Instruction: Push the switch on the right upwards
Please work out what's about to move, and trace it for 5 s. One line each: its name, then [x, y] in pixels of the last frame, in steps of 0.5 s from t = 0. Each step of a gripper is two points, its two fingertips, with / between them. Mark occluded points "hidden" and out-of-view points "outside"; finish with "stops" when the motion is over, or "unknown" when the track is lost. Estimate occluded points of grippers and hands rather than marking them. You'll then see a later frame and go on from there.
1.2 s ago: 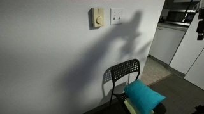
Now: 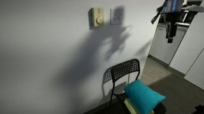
gripper: [168, 39]/[170, 43] [154, 35]/[157, 41] [151, 34]/[155, 40] [140, 33]/[145, 40] [129, 29]/[133, 36] [123, 24]/[128, 31] [119, 20]/[123, 29] [118, 21]/[123, 29] [119, 21]/[122, 29] [119, 20]/[122, 29] [119, 17]/[123, 27]

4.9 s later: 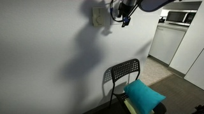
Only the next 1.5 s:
gripper: [119, 17]/[123, 27] [120, 17]/[123, 27] [127, 14]/[130, 24] [135, 16]/[138, 26]

